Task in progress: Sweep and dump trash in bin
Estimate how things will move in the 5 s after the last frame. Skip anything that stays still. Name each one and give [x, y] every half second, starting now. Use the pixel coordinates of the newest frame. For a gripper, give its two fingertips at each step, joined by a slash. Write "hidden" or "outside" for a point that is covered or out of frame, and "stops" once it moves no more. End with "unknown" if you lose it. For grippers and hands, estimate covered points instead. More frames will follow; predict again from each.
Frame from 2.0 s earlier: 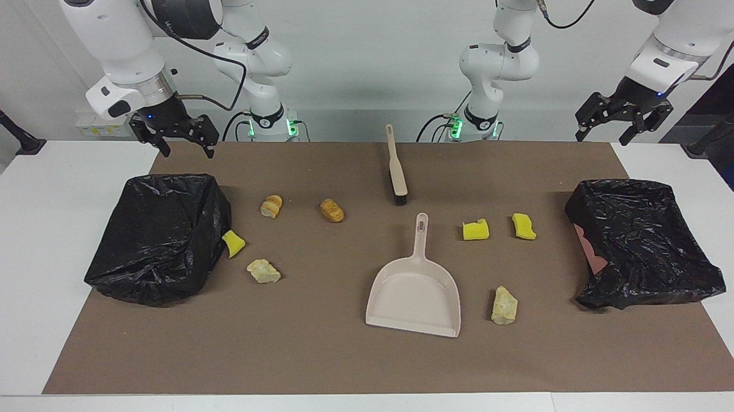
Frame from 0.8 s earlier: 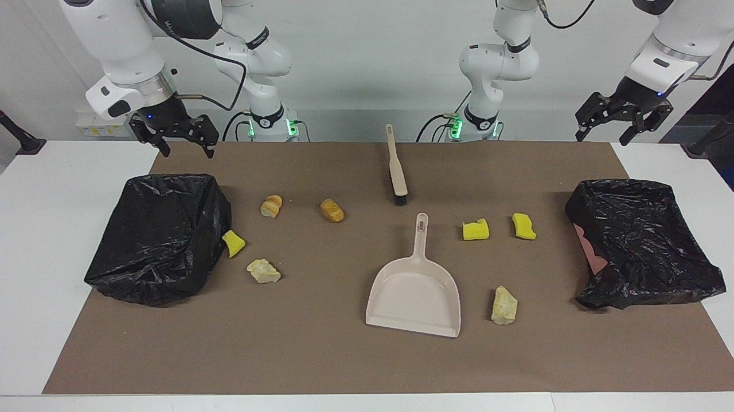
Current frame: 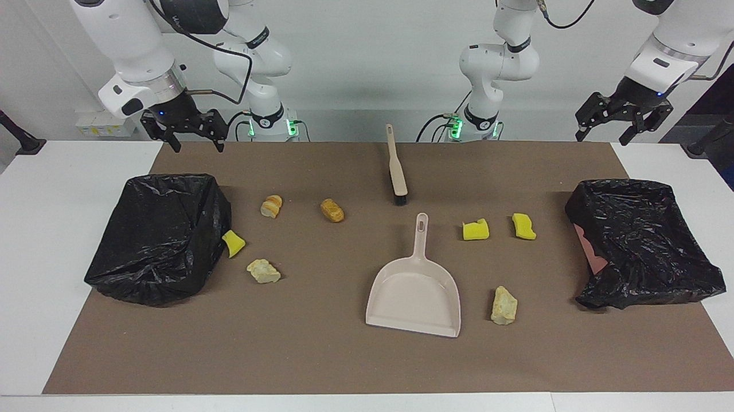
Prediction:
beige dustpan: [414, 290] [414, 290] [414, 290] [414, 290] [414, 290] [414, 290] [414, 290] [416, 290] [399, 292] [386, 294] [363, 279]
robot's left gripper: [582, 138]/[622, 142] [582, 138]/[622, 142] [582, 138]/[622, 142] [582, 138]/[622, 142] [582, 138]/[622, 142] [582, 138]/[622, 142] [582, 138]/[622, 142] [582, 138]/[622, 142] [582, 138]/[622, 142] [580, 138]/[620, 142] [501, 136]/[540, 142]
robot's right gripper: [180, 150]/[221, 150] [218, 172]/[257, 168] [274, 201]/[311, 198] [331, 215]/[366, 214] [387, 237]/[420, 238] [407, 245]/[431, 246] [414, 245]/[427, 245] [412, 243]/[424, 243] [394, 244]/[406, 244] [362, 246]/[374, 242] [327, 235]/[337, 229]

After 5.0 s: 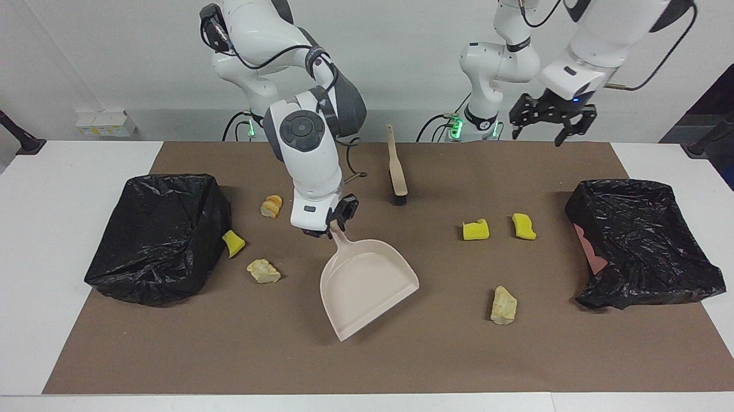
beige dustpan: [365, 282] [346, 259] [323, 238] [325, 228] [329, 225] [332, 223] [331, 224] [331, 226] [362, 227] [378, 227] [381, 227]
beige hand brush with black bristles: [396, 168] [396, 168] [396, 168] [396, 168] [396, 168] [396, 168] [397, 168] [413, 181] [485, 205] [531, 207] [541, 203]
robot's left gripper: [513, 137]/[552, 143] [422, 137]/[454, 140] [381, 146]/[408, 145] [379, 150]/[405, 149] [381, 150]/[403, 148] [382, 150]/[402, 148] [388, 151]/[395, 150] [422, 169]/[430, 168] [474, 181]/[483, 179] [511, 184]/[519, 182] [521, 183]/[528, 181]
robot's right gripper: [329, 236]/[340, 230] [297, 229]/[305, 219] [271, 226]/[274, 215] [281, 226]/[282, 215] [281, 224]/[282, 212] [288, 222]/[288, 210] [286, 222]/[287, 210] [291, 224]/[292, 213] [323, 219]/[324, 209] [343, 217]/[344, 208] [342, 220]/[343, 210]

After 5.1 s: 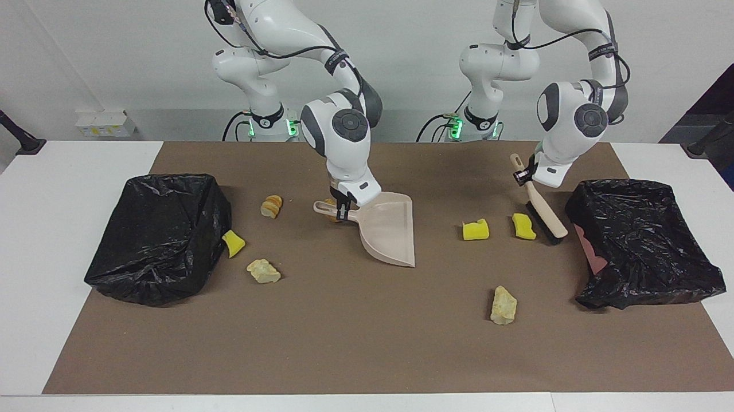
beige hand brush with black bristles: [541, 203] [517, 206] [466, 206] [429, 200] [434, 205] [458, 225] [507, 263] [525, 287] [510, 295] [473, 269] [431, 231]
yellow sponge piece: [476, 230] [476, 230] [436, 230] [397, 229] [383, 232] stops
yellow sponge piece: [524, 227] [511, 228] [456, 230] [413, 221] [400, 223] [401, 224] [401, 224] [401, 224] [401, 224] [399, 223] [395, 219]
pale bread chunk: [503, 306] [503, 306] [503, 306] [503, 306] [503, 306] [503, 306] [503, 306] [497, 302] [487, 296] [454, 267] [416, 230]
robot's left gripper: [520, 184]/[527, 181] [498, 188]/[505, 184] [454, 187]/[461, 185] [412, 175]/[420, 175] [412, 173]/[420, 173] [444, 195]/[453, 195] [507, 230]/[517, 231] [543, 261]/[554, 263] [525, 270]/[534, 274] [496, 246]/[504, 251] [448, 211]/[455, 215]

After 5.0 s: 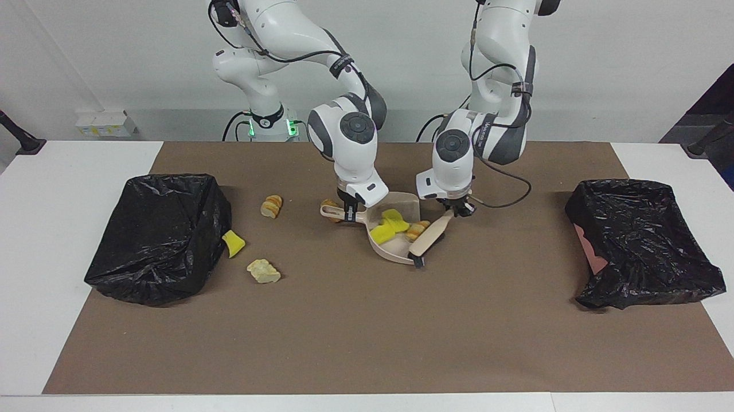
beige dustpan: [388, 227] [388, 227] [385, 227] [377, 228] [346, 226] [295, 223] [229, 218] [146, 207] [108, 205] [106, 204] [119, 202]
beige hand brush with black bristles: [432, 232] [413, 221] [427, 221] [429, 219] [418, 201] [403, 177] [393, 168] stops
yellow sponge piece: [382, 232] [380, 230] [377, 231] [368, 233] [336, 233] [285, 232] [219, 229] [138, 216] [114, 215] [133, 222] [129, 233]
yellow sponge piece: [396, 220] [387, 209] [384, 209] [375, 211] [341, 209] [292, 206] [228, 202] [153, 190] [128, 189] [132, 192] hidden
pale bread chunk: [417, 231] [401, 223] [400, 224] [392, 225] [361, 222] [313, 219] [249, 214] [173, 205] [150, 211] [165, 225] [167, 225]
robot's left gripper: [453, 213]/[460, 217] [428, 199]/[435, 203] [436, 195]/[443, 198] [428, 193]/[437, 194] [411, 170]/[419, 170] [388, 147]/[395, 147] [385, 144]/[392, 144] [384, 144]/[391, 144] [384, 146]/[393, 146] [383, 157]/[411, 157] [445, 166]/[480, 169]
robot's right gripper: [349, 222]/[350, 213] [349, 222]/[350, 213] [346, 223]/[347, 214] [331, 228]/[332, 218] [289, 227]/[289, 217] [225, 230]/[225, 219] [143, 224]/[145, 213] [73, 198]/[76, 187] [45, 184]/[52, 172] [49, 169]/[56, 158] [38, 153]/[46, 142]

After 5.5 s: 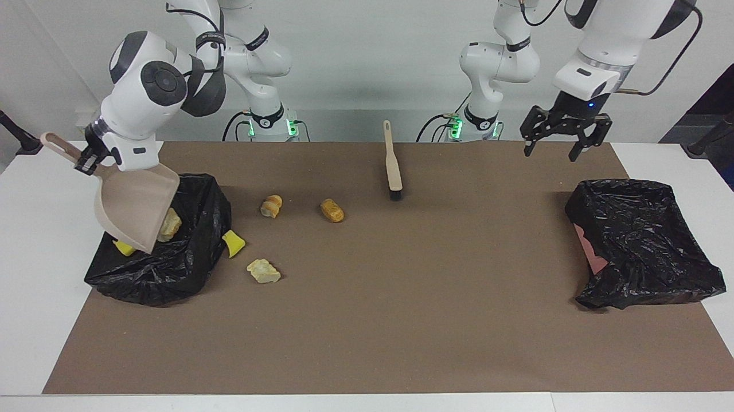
beige dustpan: [131, 201] [157, 213] [150, 209] [151, 211] [214, 248] [268, 273] [300, 280] [366, 285] [395, 287] stops
robot's left gripper: [530, 154]/[571, 158] [562, 156]/[603, 159] [566, 148]/[608, 153] [566, 146]/[607, 152] [565, 146]/[607, 152] [565, 145]/[607, 151] [563, 145]/[605, 151] [562, 144]/[603, 150] [562, 144]/[603, 150] [562, 143]/[603, 149] [524, 174]/[565, 181]
robot's right gripper: [79, 169]/[87, 158] [124, 185]/[132, 175] [98, 173]/[106, 163] [114, 170]/[125, 162] [174, 199]/[188, 193] [259, 224]/[272, 221] [338, 237]/[351, 235] [386, 243]/[398, 242] [369, 235]/[401, 235] [369, 187]/[400, 187] [375, 155]/[404, 153]

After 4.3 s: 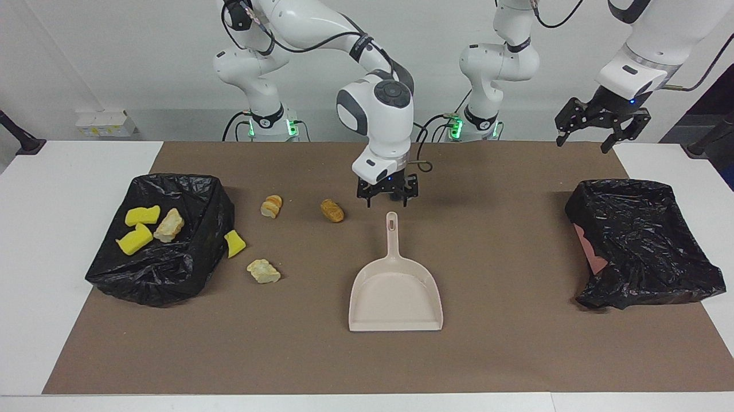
beige dustpan: [395, 287] [395, 287] [395, 287] [395, 287] [395, 287] [395, 287] [397, 290] [403, 292] [403, 286] [422, 288] [439, 279]
beige hand brush with black bristles: hidden [392, 165] [392, 165] [392, 165] [392, 165] [390, 165] [358, 169] [316, 180] [261, 202] [238, 218] [283, 226]
yellow sponge piece: [234, 243] [234, 243] [234, 243] [234, 243] [234, 243] [234, 243] [234, 243] [234, 243] [234, 243] [235, 244] [283, 246]
pale bread chunk: [264, 271] [264, 271] [264, 271] [264, 271] [264, 271] [264, 271] [264, 271] [264, 271] [264, 271] [264, 271] [299, 277]
robot's left gripper: [562, 144]/[603, 149] [551, 154]/[593, 161] [484, 192]/[523, 198] [408, 230]/[442, 233] [393, 239]/[426, 243] [377, 245]/[408, 248] [390, 251]/[401, 252] [407, 250]/[419, 252] [423, 245]/[433, 251] [465, 253]/[473, 261] [476, 251]/[483, 260]
robot's right gripper: [370, 208]/[403, 208] [372, 165]/[401, 164] [376, 143]/[403, 141] [377, 143]/[397, 142] [382, 142]/[398, 142] [386, 146]/[393, 146] [365, 144]/[373, 145] [316, 157]/[324, 159] [251, 178]/[259, 181] [244, 199]/[252, 201] [283, 201]/[291, 201]

